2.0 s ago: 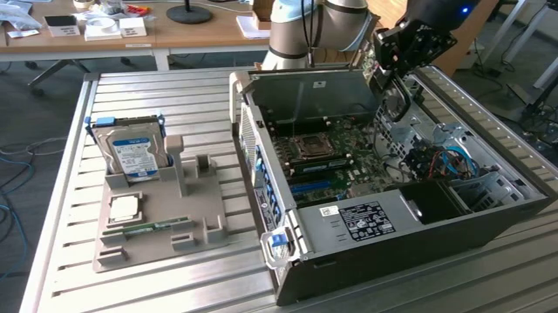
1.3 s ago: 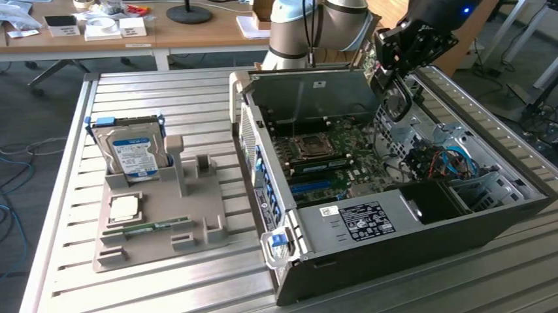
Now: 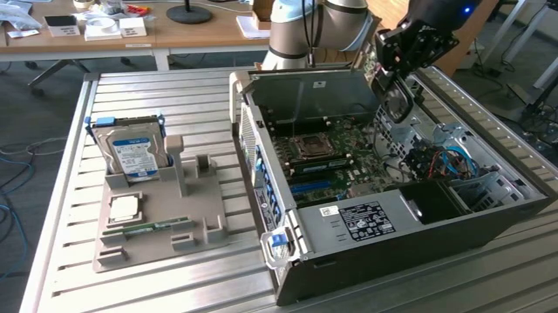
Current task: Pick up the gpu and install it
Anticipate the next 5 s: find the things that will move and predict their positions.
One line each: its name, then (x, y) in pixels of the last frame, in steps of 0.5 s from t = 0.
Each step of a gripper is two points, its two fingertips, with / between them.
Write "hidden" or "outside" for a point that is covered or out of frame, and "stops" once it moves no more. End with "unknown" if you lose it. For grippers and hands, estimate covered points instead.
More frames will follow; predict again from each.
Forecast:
graphics card with black fan: (385, 77) (387, 79) (388, 81) (390, 83) (391, 84) (392, 86) (392, 86) (396, 86) (398, 86) stops
gripper: (394, 83)/(385, 83) (395, 84)/(386, 85) (396, 87)/(388, 87) (398, 89)/(389, 90) (400, 91)/(391, 92) (401, 92)/(392, 93) (401, 92)/(392, 93) (405, 92)/(396, 92) (409, 91)/(400, 92) stops

